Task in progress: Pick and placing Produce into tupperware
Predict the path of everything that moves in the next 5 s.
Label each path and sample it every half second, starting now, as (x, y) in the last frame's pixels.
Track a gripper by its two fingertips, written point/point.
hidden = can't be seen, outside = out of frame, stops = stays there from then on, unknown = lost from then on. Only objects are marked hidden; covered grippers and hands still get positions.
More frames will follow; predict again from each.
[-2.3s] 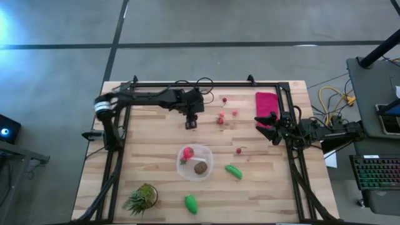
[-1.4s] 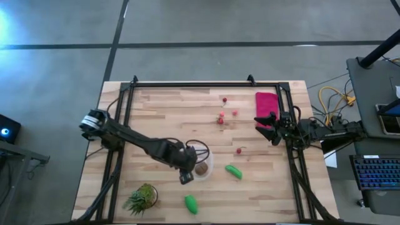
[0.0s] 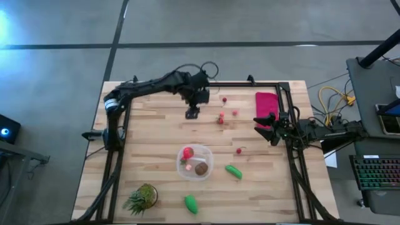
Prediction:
robot's left gripper: (201, 103)/(200, 111) (185, 128)/(190, 134) (178, 164)/(186, 167) (189, 200)/(197, 198) (186, 205)/(195, 204) (184, 202)/(194, 200) (195, 206)/(201, 205) (186, 203)/(198, 201) (184, 207)/(197, 204) (187, 208)/(199, 206) (185, 204)/(197, 202)

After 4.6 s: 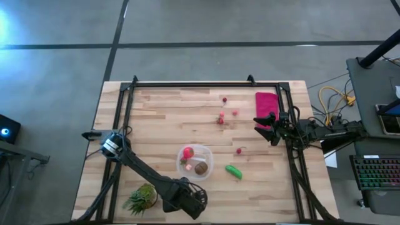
robot's left gripper: (185, 207)/(198, 205) (185, 204)/(197, 202) (186, 205)/(198, 203) (186, 205)/(197, 203) (188, 206)/(197, 204) (201, 181)/(208, 179) (196, 155)/(204, 159) (192, 157)/(197, 164) (189, 154)/(197, 165) (213, 146)/(213, 160) (206, 129)/(213, 138)

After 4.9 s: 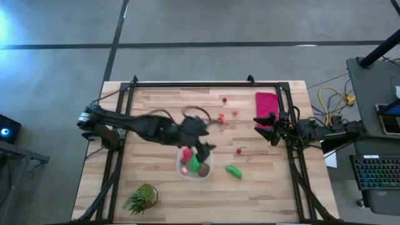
robot's left gripper: (209, 133)/(215, 144) (203, 130)/(206, 142) (177, 131)/(174, 145) (160, 123)/(156, 136) (156, 125)/(153, 135) (159, 130)/(158, 140) (160, 128)/(161, 139) (161, 129)/(162, 139) (162, 130)/(163, 140) (161, 127)/(161, 137) (156, 122)/(156, 132)
robot's right gripper: (254, 128)/(253, 119) (256, 126)/(253, 120) (265, 122)/(261, 111) (239, 108)/(243, 97) (252, 104)/(255, 91) (248, 117)/(248, 103) (250, 111)/(252, 97) (247, 124)/(252, 121) (237, 126)/(240, 120) (230, 121)/(235, 115) (230, 115)/(235, 107)

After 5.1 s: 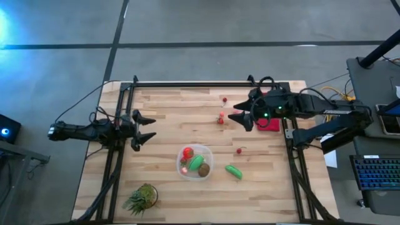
robot's left gripper: (156, 121)/(156, 132) (152, 121)/(153, 133) (156, 131)/(154, 143) (159, 133)/(156, 145) (159, 133)/(157, 144) (159, 130)/(158, 141) (160, 129)/(159, 139) (159, 126)/(158, 137) (159, 127)/(158, 138) stops
robot's right gripper: (228, 116)/(233, 107) (227, 116)/(233, 105) (233, 115)/(242, 105) (249, 136)/(258, 128) (246, 156)/(253, 144) (242, 164)/(250, 152) (239, 169)/(247, 158) (236, 171)/(245, 161) (234, 177)/(243, 167) (230, 180)/(237, 171) (230, 175)/(237, 168)

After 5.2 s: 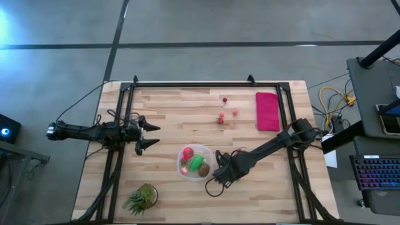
slender green toy vegetable: hidden hidden hidden (204, 157) (202, 149) (202, 153) stops
robot's right gripper: (231, 174)/(237, 167) (231, 174)/(236, 169) (230, 174)/(234, 170) (211, 161)/(215, 156) (202, 151)/(205, 147) (201, 151)/(204, 147) (199, 152)/(202, 148) (228, 147)/(232, 142) (240, 150)/(244, 145) (242, 150)/(244, 144) (239, 154)/(241, 149)

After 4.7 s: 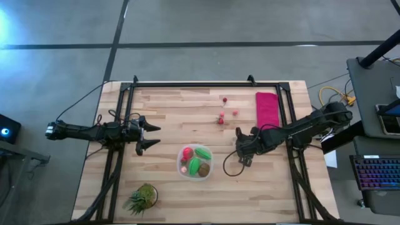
robot's right gripper: (243, 151)/(246, 145) (239, 155)/(240, 149) (240, 154)/(241, 148) (239, 154)/(240, 148) (230, 152)/(231, 148) (205, 161)/(205, 157) (198, 164)/(200, 158) (217, 128)/(224, 121) (234, 116)/(241, 111) (231, 116)/(238, 112) (230, 113)/(237, 111)

